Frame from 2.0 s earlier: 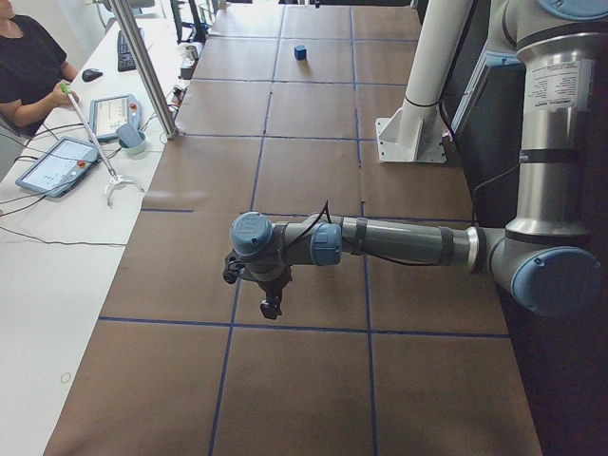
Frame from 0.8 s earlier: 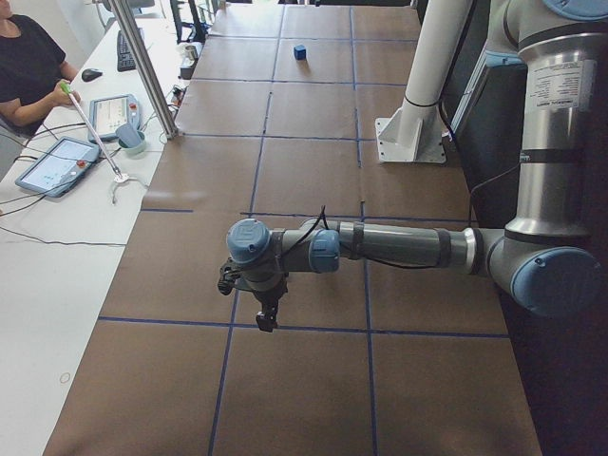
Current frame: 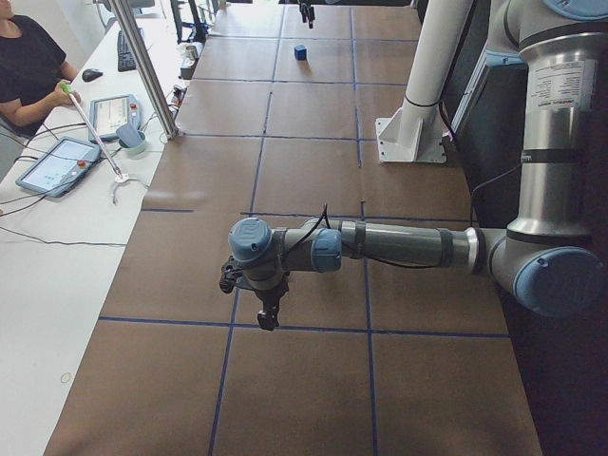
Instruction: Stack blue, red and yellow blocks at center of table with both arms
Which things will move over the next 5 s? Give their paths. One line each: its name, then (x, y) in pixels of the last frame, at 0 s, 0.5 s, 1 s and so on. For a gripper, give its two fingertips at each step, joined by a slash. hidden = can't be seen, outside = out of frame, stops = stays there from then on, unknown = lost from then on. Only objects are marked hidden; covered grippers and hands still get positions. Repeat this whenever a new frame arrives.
blue block: (300, 52) (300, 52) (299, 53) (297, 53) (297, 72) (298, 101) (298, 123) (297, 132) stops
robot's left gripper: (275, 324)/(285, 292) (274, 321)/(284, 289) (272, 318)/(283, 286) (272, 316)/(283, 285) (272, 315)/(283, 284) (272, 315)/(283, 283) (272, 314)/(283, 282) (271, 312)/(282, 280) (271, 311)/(282, 279) (270, 310)/(282, 279) (270, 295)/(280, 265)
robot's right gripper: (311, 32)/(305, 27) (304, 47)/(298, 40) (303, 57)/(296, 49) (302, 60)/(296, 53) (294, 70)/(290, 66) (297, 108)/(298, 103) (295, 134)/(297, 128) (294, 140)/(297, 133) (296, 139)/(299, 132) (298, 141)/(300, 131) (298, 124)/(301, 113)

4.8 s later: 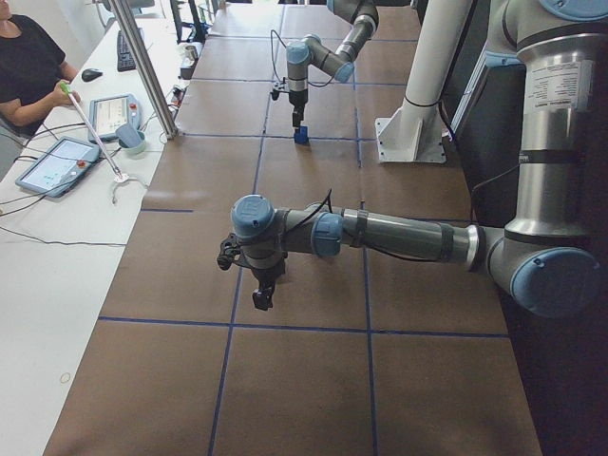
red block: hidden hidden (318, 243) (318, 243) (318, 243) (318, 244) (317, 244) (312, 216) (306, 187) (302, 163) (298, 140)
robot's left gripper: (270, 304)/(281, 274) (275, 272)/(282, 245) (295, 250)/(289, 226) (313, 244)/(299, 225) (323, 246)/(307, 228) (326, 247)/(310, 229) (328, 251)/(312, 233) (326, 248)/(316, 237) (312, 206)/(305, 195) (311, 146)/(308, 135) (302, 125)/(302, 115)
robot's right gripper: (297, 135)/(301, 123) (298, 94)/(300, 85) (300, 80)/(302, 73) (301, 81)/(302, 73) (302, 82)/(303, 74) (302, 81)/(303, 73) (302, 81)/(303, 73) (302, 81)/(303, 73) (304, 74)/(305, 66) (305, 60)/(305, 52) (305, 53)/(304, 44)

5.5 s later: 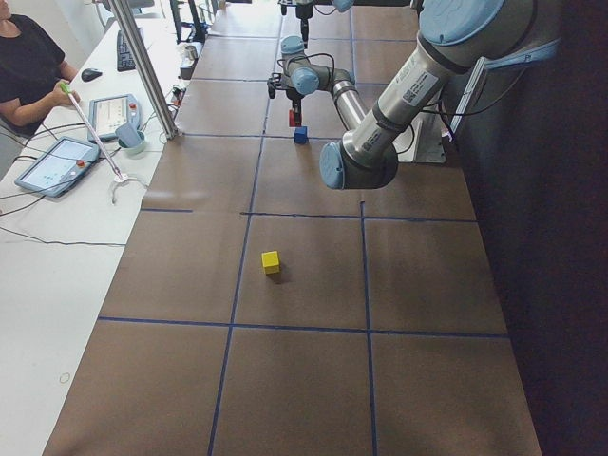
robot's left gripper: (299, 125)/(298, 116) (300, 129)/(300, 120) (302, 130)/(302, 122) (299, 131)/(299, 117) (300, 126)/(302, 110) (290, 149)/(296, 132) (277, 189)/(280, 169) (271, 233)/(269, 211) (276, 260)/(272, 237) (274, 273)/(270, 250) (272, 275)/(268, 252)

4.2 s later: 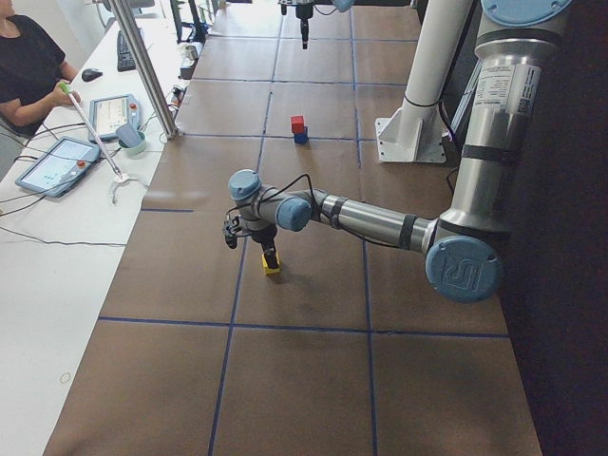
yellow block: (271, 262) (271, 262) (271, 262) (269, 257) (265, 241) (260, 225) (266, 191) (279, 149) (291, 107) (294, 110) (296, 112)
robot's left gripper: (276, 267)/(272, 244) (274, 274)/(270, 251) (271, 275)/(267, 251) (270, 274)/(265, 251) (276, 272)/(271, 250) (275, 249)/(273, 235) (268, 181)/(267, 168) (295, 130)/(293, 119) (297, 116)/(299, 106) (300, 119)/(303, 110) (302, 120)/(305, 112)

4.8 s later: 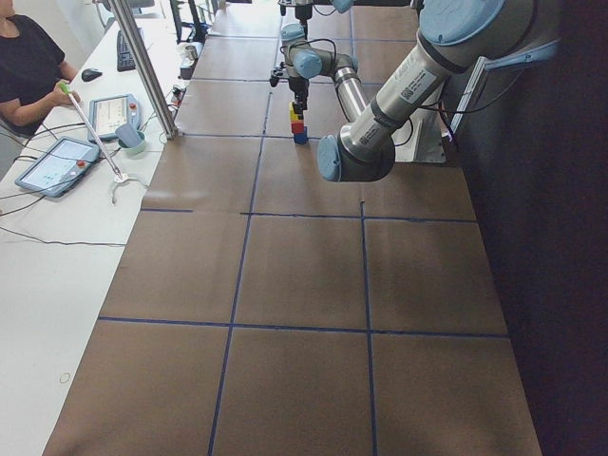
robot's left gripper: (302, 120)/(305, 112) (301, 121)/(306, 109) (300, 115)/(306, 100) (296, 138)/(306, 122) (272, 196)/(287, 176) (241, 295)/(258, 265) (262, 334)/(274, 299) (267, 332)/(278, 298) (277, 340)/(288, 305) (285, 351)/(299, 318) (286, 347)/(299, 313)
robot's right gripper: (304, 53)/(303, 44) (304, 53)/(303, 45) (303, 52)/(303, 43) (301, 36)/(300, 27) (304, 17)/(301, 8) (308, 7)/outside (313, 7)/outside (316, 8)/(314, 1) stops

